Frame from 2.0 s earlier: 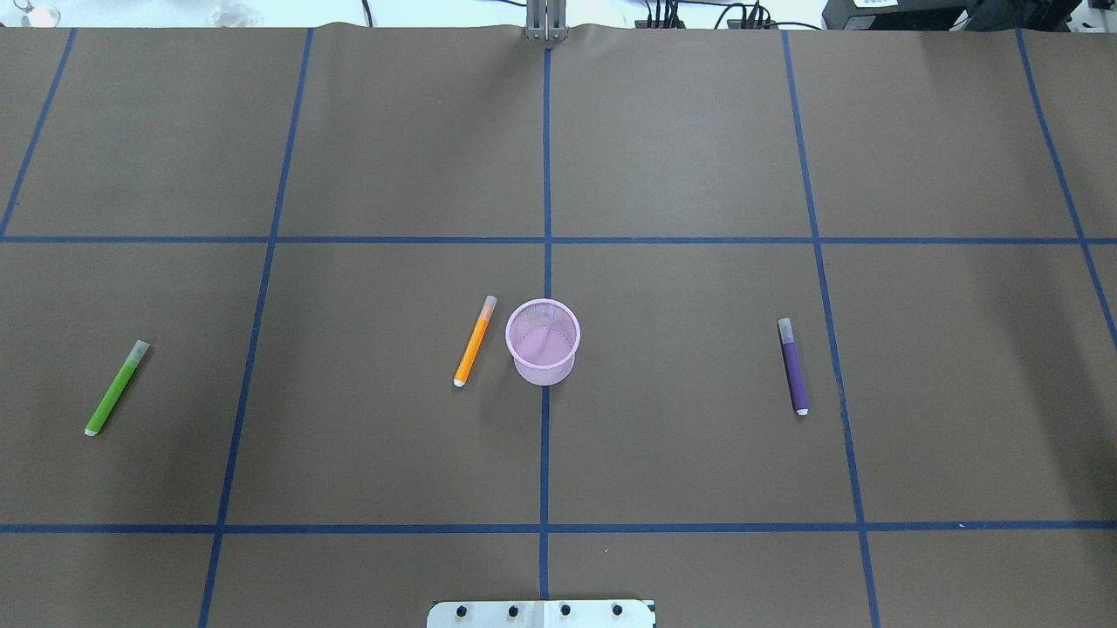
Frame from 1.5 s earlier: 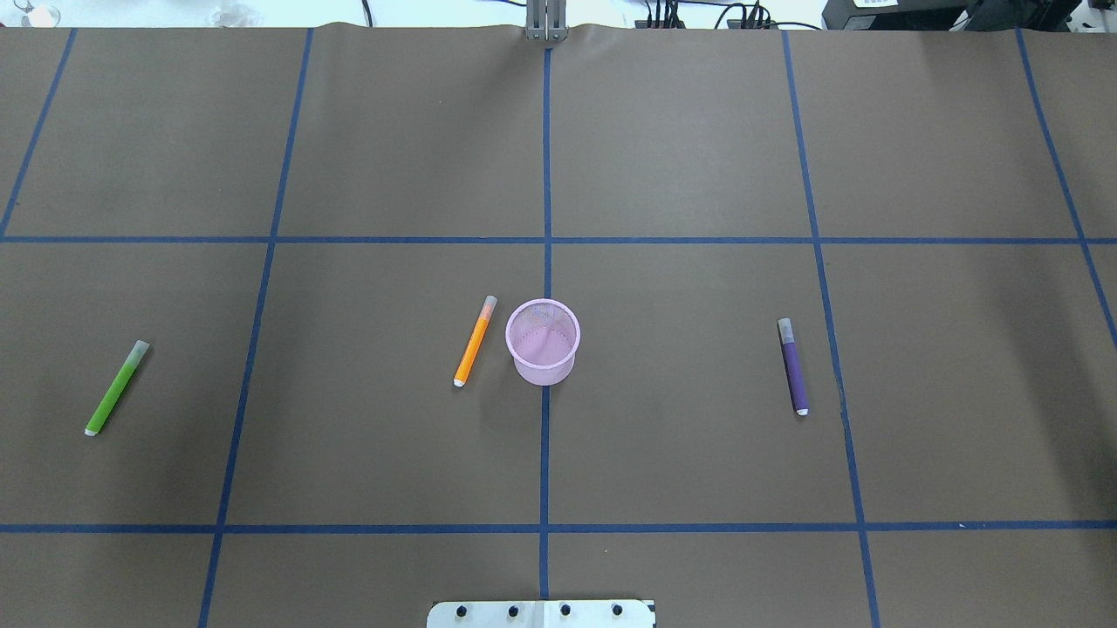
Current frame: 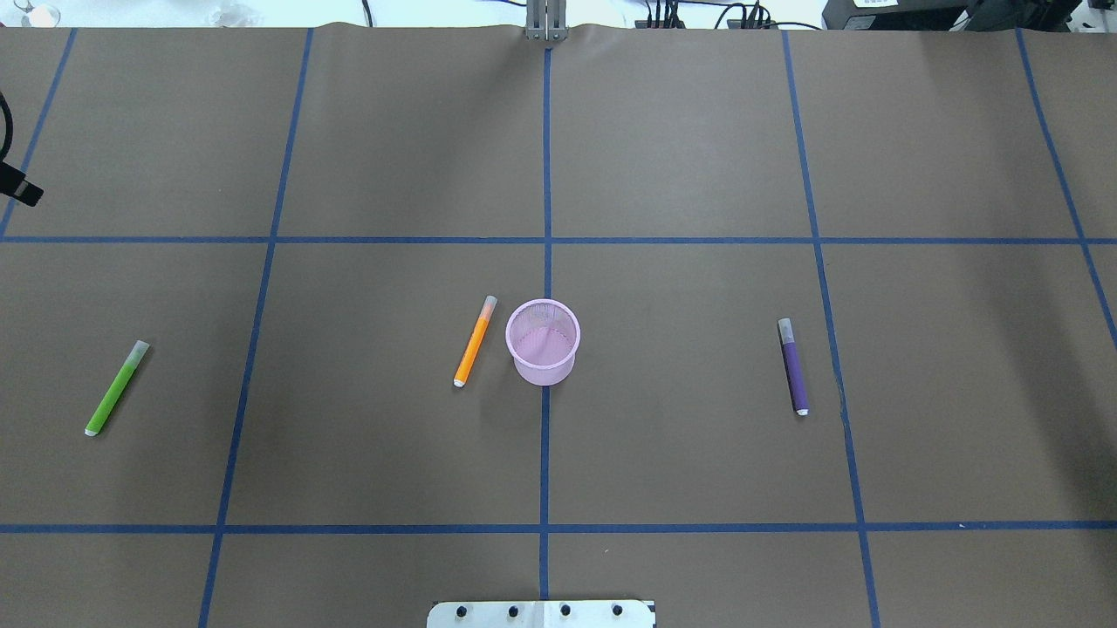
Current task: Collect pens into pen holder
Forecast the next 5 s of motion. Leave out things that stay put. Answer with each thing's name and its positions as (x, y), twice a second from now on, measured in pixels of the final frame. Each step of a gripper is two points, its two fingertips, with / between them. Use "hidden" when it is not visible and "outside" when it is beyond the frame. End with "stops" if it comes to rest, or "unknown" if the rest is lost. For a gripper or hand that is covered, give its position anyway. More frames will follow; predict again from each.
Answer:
robot's left gripper: outside/(37, 198) (43, 231)/(101, 252) (84, 290)/(143, 308) (100, 321)/(158, 339) (99, 342)/(154, 361) (110, 349)/(148, 363) (116, 356)/(148, 368) (120, 359)/(150, 371) (121, 363)/(151, 374) (130, 368)/(145, 374) (132, 371)/(142, 375)

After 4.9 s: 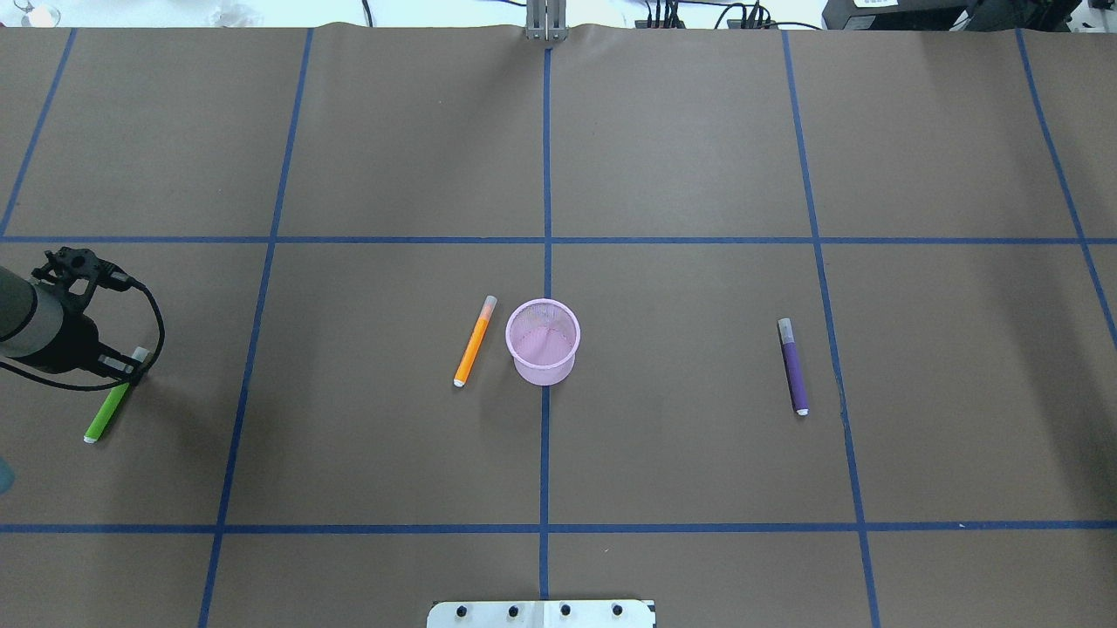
green pen: (115, 394) (122, 372) (142, 248) (171, 141) (221, 99) (281, 93) (298, 100) (303, 101) stops
robot's left gripper: (130, 372)/(141, 376) (130, 327)/(140, 331) (152, 223)/(163, 226) (173, 114)/(186, 116) (221, 56)/(235, 56) (285, 69)/(298, 70) (294, 76)/(307, 77) (299, 75)/(312, 76) stops

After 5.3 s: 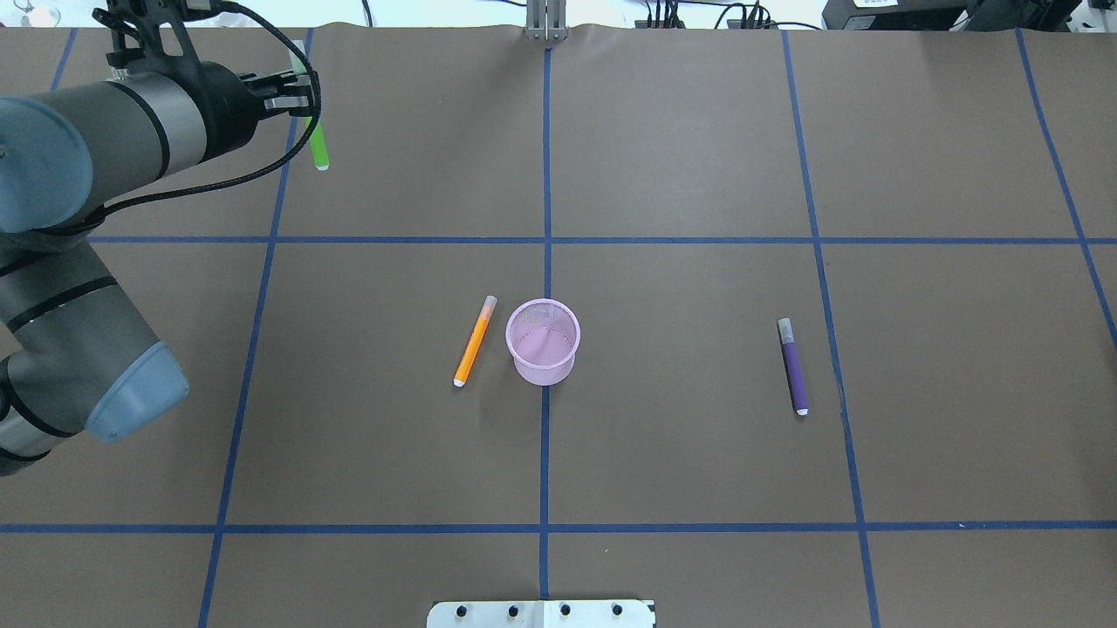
green pen: (309, 105) (309, 105) (309, 105) (337, 120) (383, 150) (476, 232) (531, 270) (545, 281) (542, 290) (546, 320) (548, 330)
robot's left gripper: (303, 80)/(316, 81) (303, 80)/(316, 81) (303, 80)/(316, 81) (311, 85)/(324, 86) (371, 119)/(384, 119) (464, 207)/(478, 207) (521, 244)/(535, 245) (538, 253)/(552, 255) (534, 263)/(547, 266) (530, 272)/(550, 276) (514, 275)/(587, 290)

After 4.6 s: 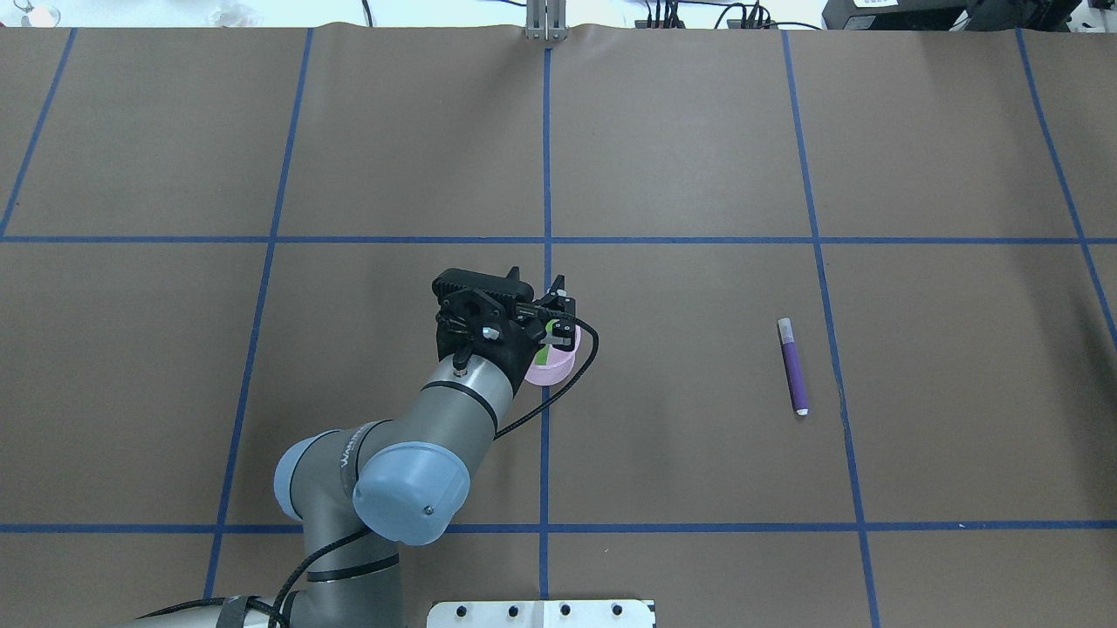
yellow pen: hidden hidden (1114, 82) (1099, 58) (1019, 54) (934, 74) (903, 83) (895, 87) stops
robot's left gripper: (523, 272)/(559, 280) (514, 273)/(587, 288) (476, 244)/(547, 259) (420, 238)/(489, 249) (412, 270)/(477, 279) (439, 280)/(498, 288) (444, 287)/(496, 298) (445, 293)/(491, 305) (449, 305)/(492, 317) (453, 312)/(494, 324) (457, 318)/(495, 329)
robot's right gripper: outside outside outside (1090, 38)/(1100, 37) (1014, 30)/(1024, 29) (928, 55)/(938, 53) (894, 65)/(904, 64) stops

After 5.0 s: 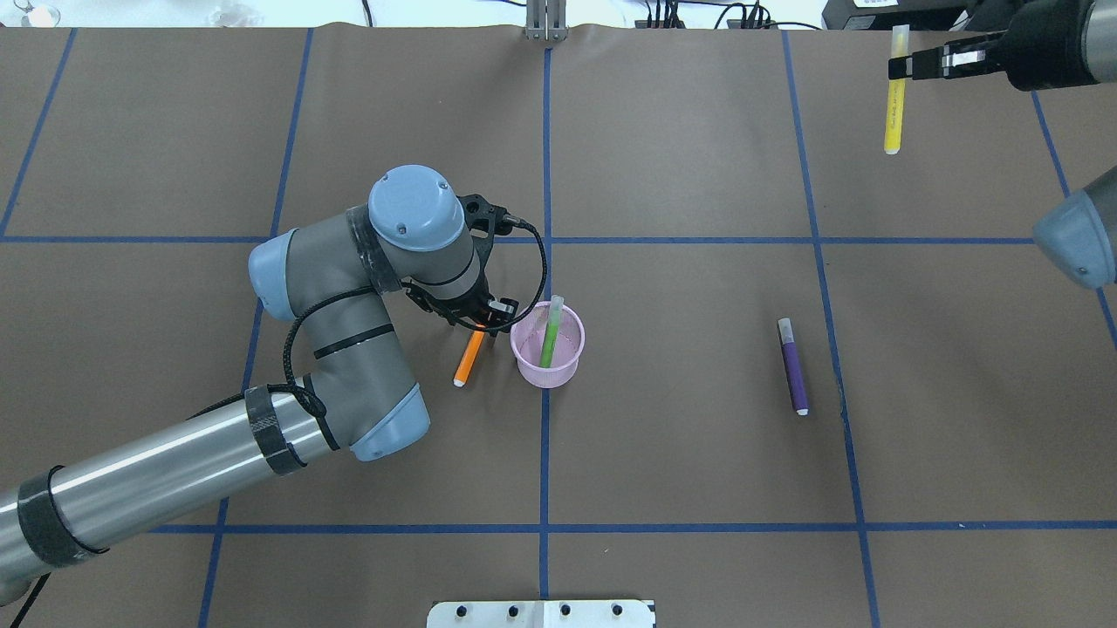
orange pen: (475, 342) (475, 342) (473, 340) (471, 344) (465, 310) (446, 241) (414, 173) (398, 151) stops
yellow pen: (895, 89) (895, 89) (895, 89) (895, 89) (889, 81) (856, 67) (723, 79) (595, 166) (551, 242) (544, 274) (543, 295)
robot's left gripper: (458, 319)/(495, 330) (464, 323)/(494, 332) (469, 324)/(487, 329) (475, 328)/(486, 331) (469, 299)/(480, 302) (447, 228)/(459, 230) (417, 162)/(429, 163) (402, 138)/(414, 139) stops
robot's right gripper: (890, 70)/(900, 68) (890, 70)/(900, 69) (889, 70)/(899, 68) (889, 69)/(899, 67) (883, 61)/(893, 60) (853, 45)/(863, 43) (716, 53)/(727, 51) (581, 150)/(592, 146) (537, 231)/(549, 226) (534, 260)/(545, 255) (531, 281)/(543, 275)

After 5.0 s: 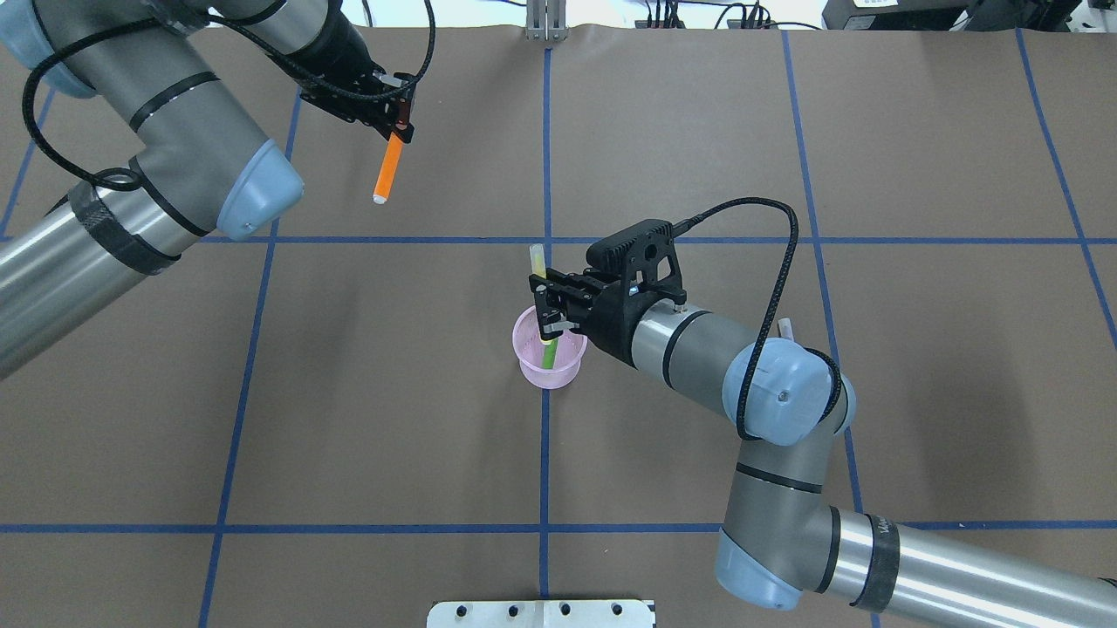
orange pen: (394, 148) (398, 147) (412, 129) (428, 111) (450, 153) (488, 197) (514, 230) (531, 253) (544, 272) (535, 309) (529, 338)
yellow pen: (543, 297) (549, 330) stops
robot's left gripper: (399, 137)/(410, 137) (402, 136)/(414, 136) (415, 115)/(427, 116) (418, 86)/(431, 88) (454, 133)/(466, 134) (494, 182)/(506, 183) (509, 204)/(522, 206) (540, 241)/(553, 244) (544, 249)/(556, 252) (543, 260)/(555, 263) (528, 258)/(576, 268)
robot's right gripper: (531, 281)/(542, 276) (507, 289)/(550, 269) (530, 263)/(593, 246) (655, 235)/(722, 236) (739, 247)/(808, 256) (753, 274)/(820, 280) (751, 299)/(816, 301) (750, 318)/(815, 317) stops

